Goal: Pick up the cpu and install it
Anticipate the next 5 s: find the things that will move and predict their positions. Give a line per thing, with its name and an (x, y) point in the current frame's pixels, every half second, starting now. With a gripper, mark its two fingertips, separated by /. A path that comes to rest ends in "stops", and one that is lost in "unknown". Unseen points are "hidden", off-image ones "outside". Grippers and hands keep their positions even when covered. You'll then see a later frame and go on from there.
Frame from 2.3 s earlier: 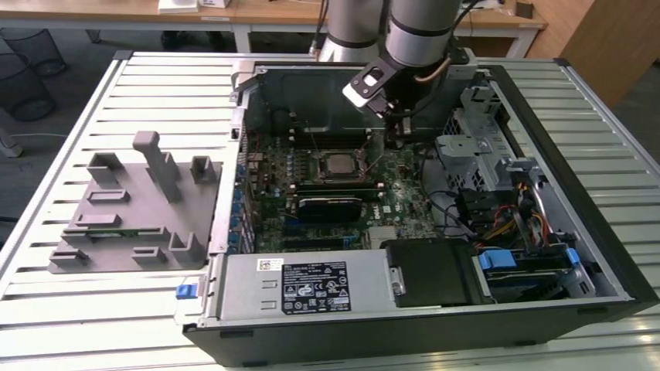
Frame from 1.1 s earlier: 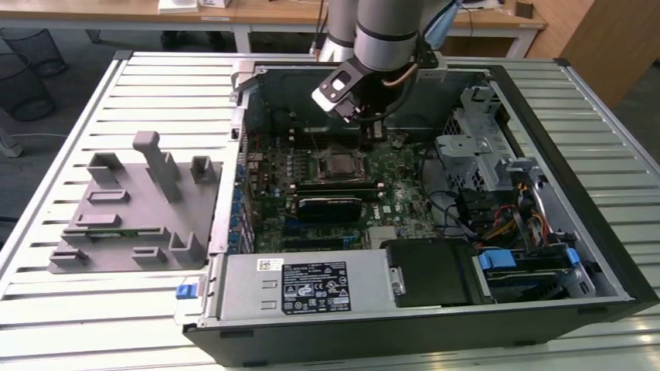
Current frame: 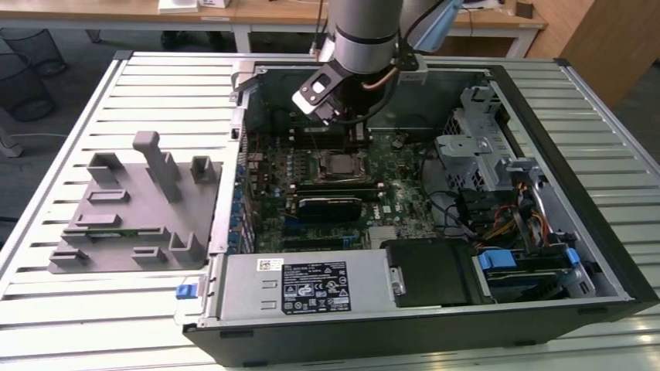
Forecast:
thin metal CPU socket locking lever: (358, 157) (356, 158) (353, 160) (351, 161) (349, 162) (348, 164) (346, 167) (344, 170) stops
gripper: (350, 155)/(350, 155) (344, 156)/(344, 156) (343, 157)/(343, 157) (338, 159)/(338, 159) (334, 160)/(334, 160) (333, 161)/(333, 161) stops

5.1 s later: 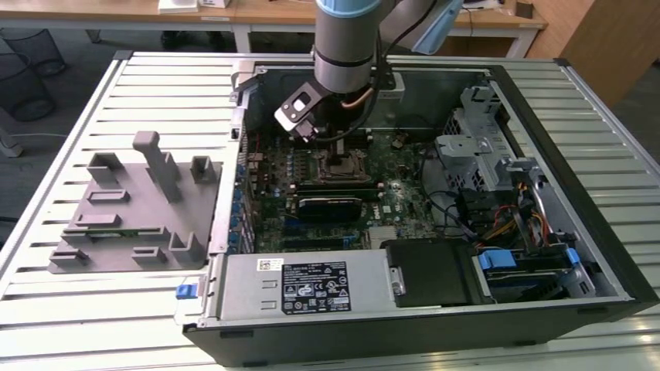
gripper: (333, 166)/(333, 166) (333, 163)/(333, 162) (333, 162)/(333, 161) (335, 163)/(335, 162) (338, 163)/(338, 162) (340, 163)/(340, 162) (341, 163)/(341, 162) (341, 162)/(341, 162) (341, 160)/(341, 160) stops

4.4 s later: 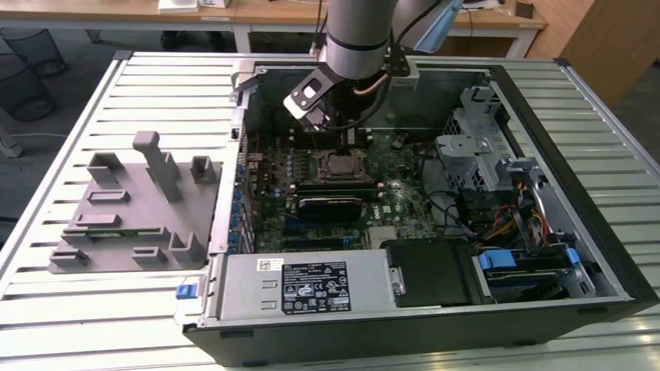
gripper: (341, 158)/(341, 158) (342, 156)/(342, 156) (342, 154)/(342, 153) (343, 148)/(343, 148) (343, 141)/(343, 141) stops

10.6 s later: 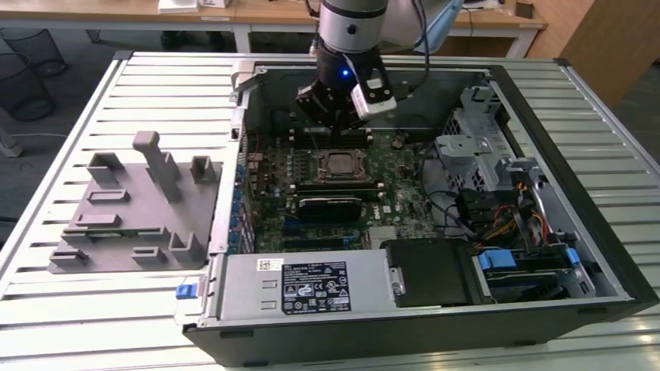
gripper: (334, 148)/(333, 148) (330, 148)/(329, 148) (329, 148)/(328, 148) (321, 149)/(320, 149) (314, 148)/(313, 148) (309, 147)/(309, 147) (306, 145)/(306, 145) (304, 144)/(303, 144) (303, 141)/(303, 141) stops

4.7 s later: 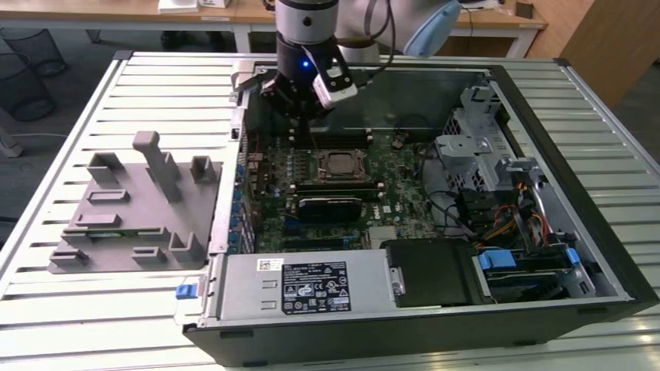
thin metal CPU socket locking lever: (312, 138) (312, 138) (312, 138) (315, 137) (319, 138) (324, 139) (330, 141) (335, 142) stops
gripper: (303, 138)/(302, 138) (302, 137)/(302, 137) (302, 136)/(302, 136) (305, 135)/(305, 135) (311, 135)/(310, 135) (318, 136)/(318, 136) (321, 136)/(320, 136) (322, 136)/(321, 136) (324, 138)/(324, 138) (328, 138)/(328, 138) (331, 137)/(330, 137)

